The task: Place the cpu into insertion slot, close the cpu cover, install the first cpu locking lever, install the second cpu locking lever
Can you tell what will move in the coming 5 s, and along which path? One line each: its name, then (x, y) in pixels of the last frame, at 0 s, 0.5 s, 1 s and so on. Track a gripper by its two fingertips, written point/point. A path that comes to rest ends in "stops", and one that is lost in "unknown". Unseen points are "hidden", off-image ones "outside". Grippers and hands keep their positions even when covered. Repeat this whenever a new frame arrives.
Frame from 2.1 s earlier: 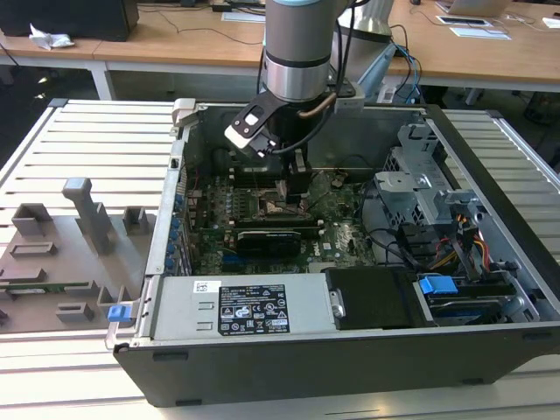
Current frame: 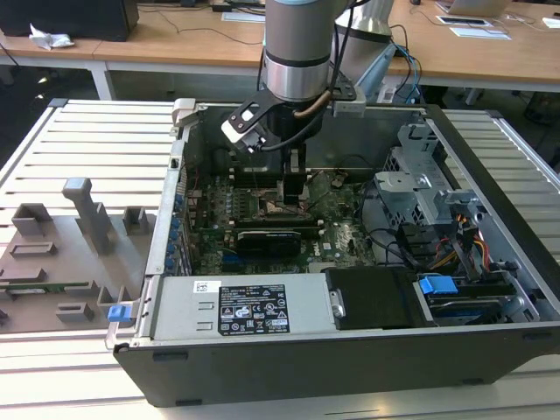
square silver CPU: (291, 195) (290, 192) (290, 189) (290, 187) (285, 185) (283, 186) (282, 190) (282, 193) stops
gripper: (291, 204)/(290, 185) (291, 200)/(290, 181) (290, 194)/(289, 176) (291, 193)/(288, 175) (291, 193)/(287, 175) (283, 193)/(280, 175) (282, 197)/(280, 179) (282, 200)/(279, 182) stops

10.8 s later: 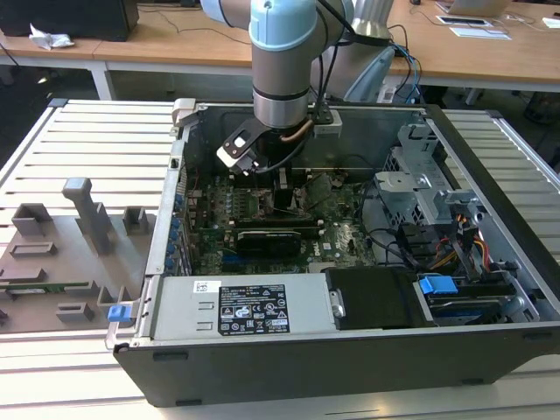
gripper: (281, 214)/(278, 197) (281, 215)/(278, 194) (281, 209)/(278, 190) (277, 205)/(276, 197) (275, 202)/(275, 201) (274, 204)/(274, 204) (274, 205)/(274, 205) (284, 205)/(284, 205) (286, 203)/(286, 203) (287, 196)/(287, 196) (288, 192)/(288, 192)

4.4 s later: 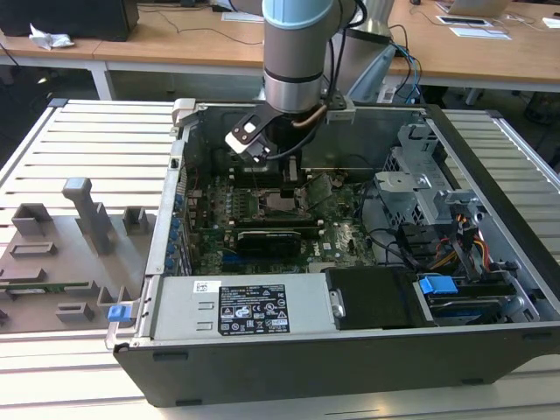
gripper: (287, 197)/(287, 196) (288, 193)/(287, 193) (288, 190)/(288, 189) (288, 187)/(288, 187) (289, 183)/(289, 183) (289, 180)/(289, 180) (290, 176)/(290, 176) (290, 171)/(290, 171) stops

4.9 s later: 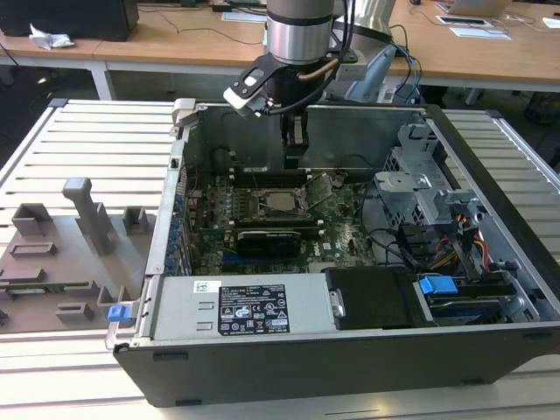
gripper: (290, 169)/(290, 169) (293, 169)/(293, 168) (303, 169)/(303, 169) (318, 169)/(318, 168) (328, 169)/(328, 168) (335, 169)/(335, 168) (341, 169)/(341, 168) (341, 171)/(341, 171) (342, 174)/(342, 173) (345, 175)/(345, 175) (347, 177)/(347, 176)

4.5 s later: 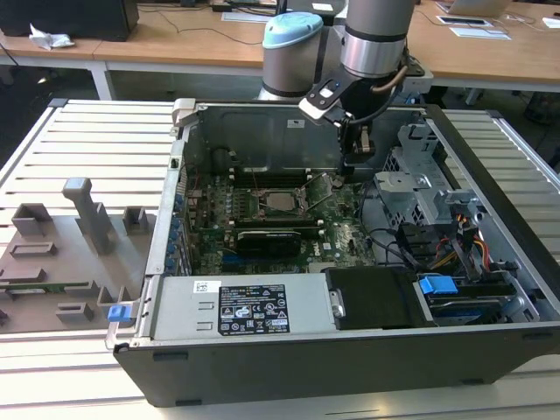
gripper: (345, 175)/(345, 175) (347, 177)/(347, 176) (347, 179)/(347, 179) (347, 182)/(347, 182) (343, 183)/(343, 183) (341, 184)/(341, 184) (340, 187)/(339, 187) (334, 187)/(334, 187) (332, 187)/(332, 187) (328, 187)/(328, 187) (324, 187)/(324, 187)

